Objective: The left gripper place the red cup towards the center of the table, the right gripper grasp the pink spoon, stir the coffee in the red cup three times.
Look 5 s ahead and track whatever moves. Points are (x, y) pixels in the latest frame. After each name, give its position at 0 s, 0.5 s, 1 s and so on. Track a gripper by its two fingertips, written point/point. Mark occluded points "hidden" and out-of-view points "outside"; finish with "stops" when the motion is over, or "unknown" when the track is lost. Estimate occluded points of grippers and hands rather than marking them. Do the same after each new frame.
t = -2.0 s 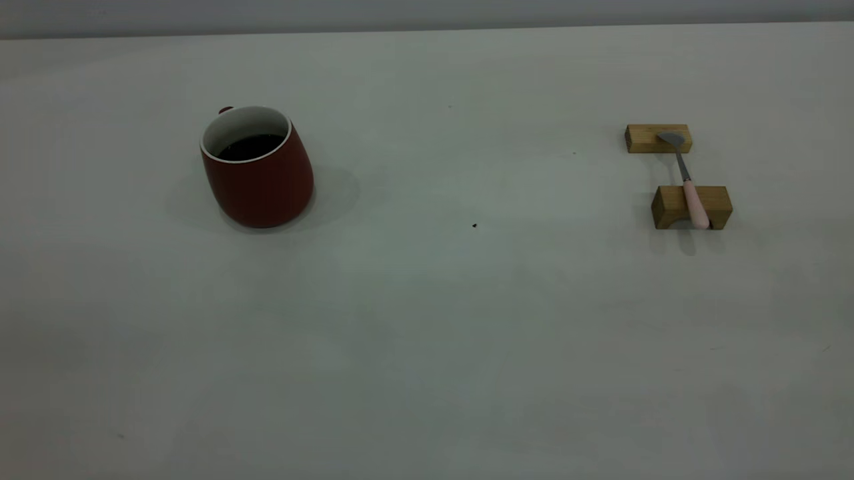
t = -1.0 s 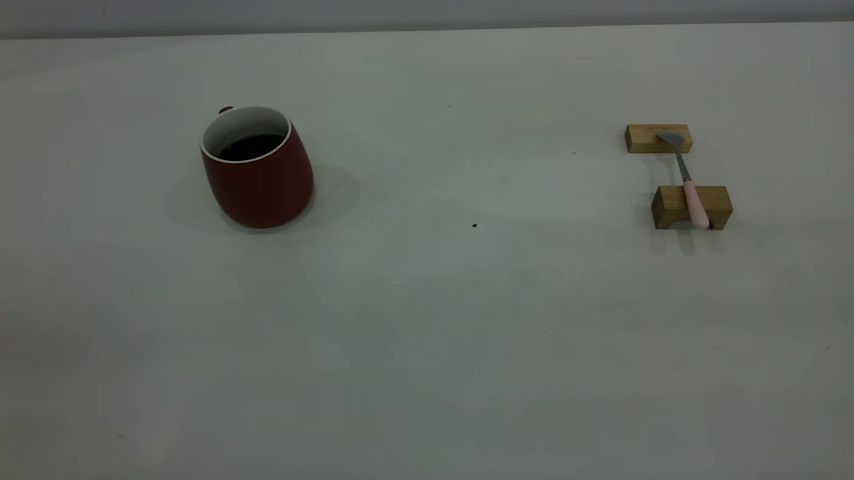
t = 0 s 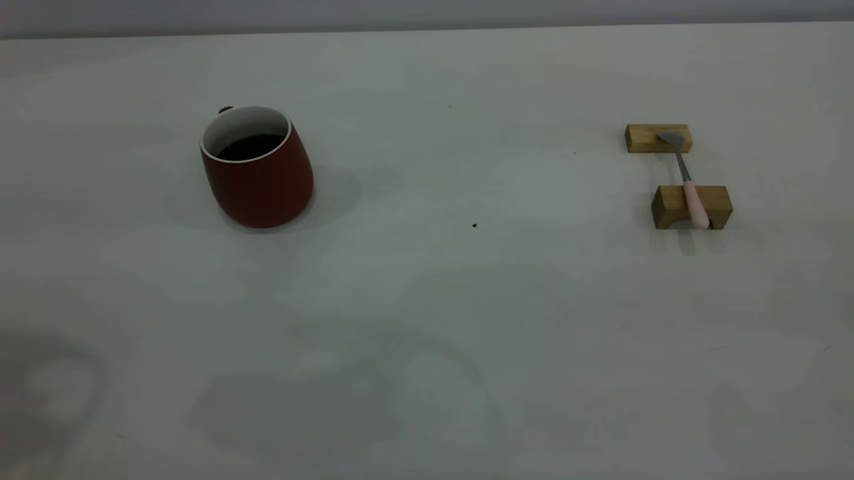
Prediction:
red cup: (258, 167) (258, 167) (258, 167) (258, 167) (329, 165) (418, 157) (440, 157) stops
robot's left gripper: outside outside (95, 103)/(105, 133) (191, 152)/(187, 179) (270, 154)/(266, 183) (368, 142)/(371, 168) (380, 151)/(384, 176) outside/(258, 15) outside outside outside

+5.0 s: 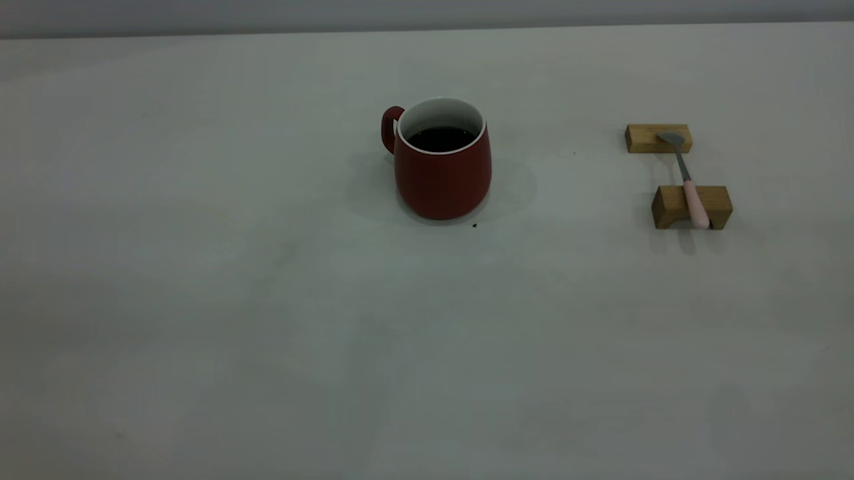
pink-handled spoon: (686, 180) (686, 180) (686, 180) (686, 180) (686, 180) (686, 180) (686, 180) (686, 180) (682, 180) (587, 92) (470, 68)
robot's right gripper: outside outside outside outside (725, 122)/(791, 121) (671, 184)/(731, 189) (661, 213)/(719, 217) (657, 231)/(712, 235) (679, 234)/(693, 235) (573, 140)/(586, 147) (372, 4)/(379, 24)

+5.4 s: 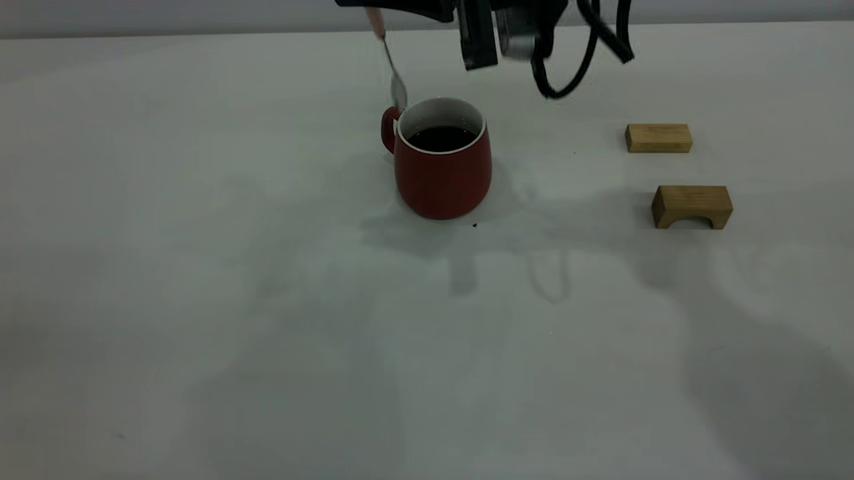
pink-handled spoon: (387, 51) (388, 68) (452, 84) (430, 115) (464, 117) (469, 117) (429, 130) (467, 117) (460, 137) (440, 130) (420, 124)
robot's right gripper: outside outside (415, 4)/(414, 16) (389, 38)/(388, 49) (423, 57)/(422, 68) (418, 44)/(417, 55) (390, 58)/(390, 69) (437, 49)/(436, 59) (426, 81)/(426, 97) (426, 99)/(473, 168) outside

